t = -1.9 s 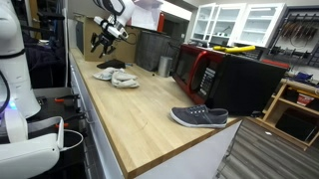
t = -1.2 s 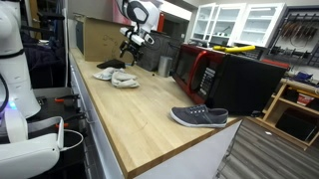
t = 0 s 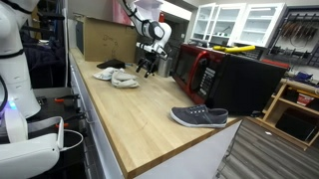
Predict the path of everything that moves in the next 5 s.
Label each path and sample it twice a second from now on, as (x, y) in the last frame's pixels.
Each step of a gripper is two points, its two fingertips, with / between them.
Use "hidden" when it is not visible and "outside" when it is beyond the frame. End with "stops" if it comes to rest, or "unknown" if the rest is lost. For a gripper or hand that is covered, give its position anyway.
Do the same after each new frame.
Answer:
off-white cloth: (118, 78) (118, 78) (118, 78) (118, 78) (118, 77) (116, 75) (114, 75) (111, 77) stops
gripper: (145, 78)/(137, 73) (144, 80)/(135, 75) (138, 80)/(133, 77) (135, 79)/(135, 79) (133, 69)/(133, 69) (121, 59)/(120, 59) (96, 52)/(95, 52) (90, 48)/(85, 44) (117, 62)/(106, 56) (126, 76)/(116, 69) (119, 71)/(108, 65)

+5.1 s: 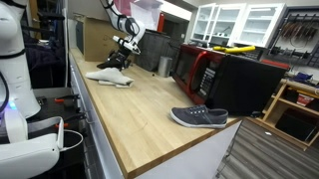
off-white cloth: (111, 77) (111, 77) (113, 76) (118, 74) (125, 73) (134, 74) (137, 75) stops
gripper: (119, 71)/(108, 65) (117, 74)/(111, 71) (117, 72)/(116, 71) (124, 68)/(124, 68) (137, 72)/(136, 72) (149, 77)/(148, 77) (154, 77)/(148, 73) (153, 75)/(145, 68) (142, 76)/(133, 68) (135, 76)/(126, 67) (135, 78)/(127, 70)

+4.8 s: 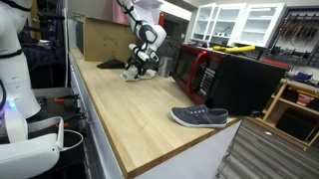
off-white cloth: (137, 75) (137, 75) (137, 74) (137, 74) (137, 74) (135, 73) (129, 72) (125, 71) (125, 72) (130, 73) (133, 70)
gripper: (135, 78)/(127, 70) (135, 78)/(127, 70) (139, 78)/(130, 71) (132, 79)/(124, 71) (129, 77)/(125, 73) (125, 73)/(124, 72) (116, 69)/(115, 68) (113, 64)/(112, 63) (118, 66)/(118, 66) (127, 67)/(127, 66) (135, 63)/(135, 62)

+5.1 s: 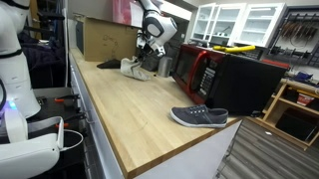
off-white cloth: (133, 70) (138, 70) (139, 73) (143, 73) stops
gripper: (136, 62)/(136, 62) (144, 64)/(144, 63) (146, 72)/(146, 72) (154, 74)/(155, 71) (161, 66)/(162, 58) (149, 56)/(149, 47) (135, 61)/(134, 51) (130, 68)/(128, 57) (129, 73)/(128, 62) (127, 73)/(128, 62) (130, 58)/(130, 46)

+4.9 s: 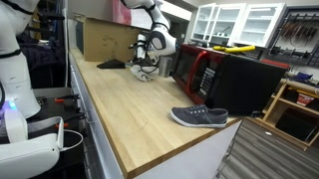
gripper: (128, 61)/(129, 49) (134, 58)/(134, 46) (136, 63)/(135, 52) (139, 73)/(138, 62) (138, 74)/(137, 63) (141, 72)/(139, 61) (143, 71)/(141, 60) (147, 72)/(144, 62) (158, 70)/(154, 61) (157, 57)/(151, 46) (149, 52)/(139, 42)

